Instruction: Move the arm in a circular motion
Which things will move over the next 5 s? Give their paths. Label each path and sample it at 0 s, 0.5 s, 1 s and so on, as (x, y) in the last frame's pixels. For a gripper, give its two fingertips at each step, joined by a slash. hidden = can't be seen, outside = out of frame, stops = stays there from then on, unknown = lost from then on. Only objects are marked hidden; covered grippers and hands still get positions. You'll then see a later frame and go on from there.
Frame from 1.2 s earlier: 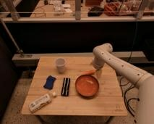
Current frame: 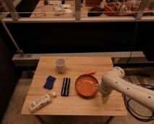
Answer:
orange bowl: (87, 86) (87, 86) (87, 86) (87, 86) (87, 86) (88, 86) (92, 86) (95, 86) (96, 86) stops
robot's right gripper: (104, 102)/(94, 87) (89, 106)/(78, 91) (75, 103)/(63, 89) (75, 89)/(65, 77) (85, 82)/(75, 70) (95, 80)/(87, 69) (101, 87)/(93, 75) (106, 97)/(97, 82) (99, 104)/(87, 89) (82, 105)/(69, 91) (76, 94)/(65, 82)

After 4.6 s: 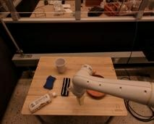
robot's right gripper: (80, 104)/(67, 90) (77, 91)/(66, 79) (89, 82)/(80, 69) (99, 78)/(92, 66) (107, 85)/(100, 72) (113, 97)/(105, 81) (105, 106)/(94, 90) (89, 106)/(76, 92) (76, 98)/(63, 86) (79, 86)/(68, 74) (93, 76)/(84, 64)

